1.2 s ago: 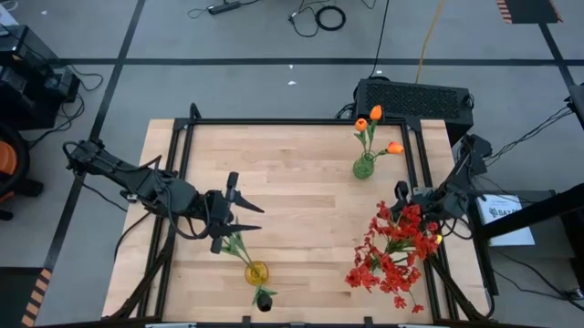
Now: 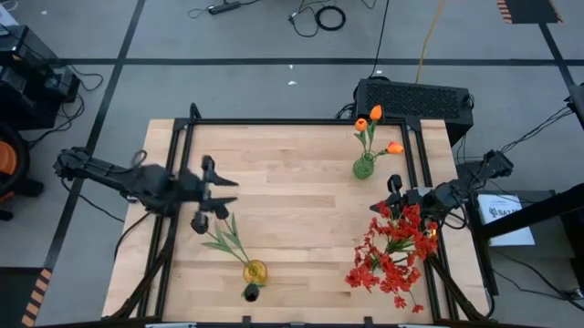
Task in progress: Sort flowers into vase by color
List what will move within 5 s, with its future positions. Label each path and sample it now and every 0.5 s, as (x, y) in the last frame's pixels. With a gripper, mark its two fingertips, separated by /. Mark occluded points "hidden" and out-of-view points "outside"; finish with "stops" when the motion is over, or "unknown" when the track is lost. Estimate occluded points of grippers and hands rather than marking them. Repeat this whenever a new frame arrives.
robot's left gripper: (239, 186)/(238, 200) (229, 174)/(228, 188) (235, 171)/(235, 183) (239, 191)/(239, 191) (236, 194)/(236, 194) (232, 193)/(232, 193) stops
robot's right gripper: (370, 208)/(370, 208) (370, 208)/(370, 208) (369, 209)/(369, 209) (369, 209)/(369, 209) (369, 209)/(369, 209) (368, 208)/(368, 208) (366, 205)/(366, 205) (364, 201)/(364, 201) stops

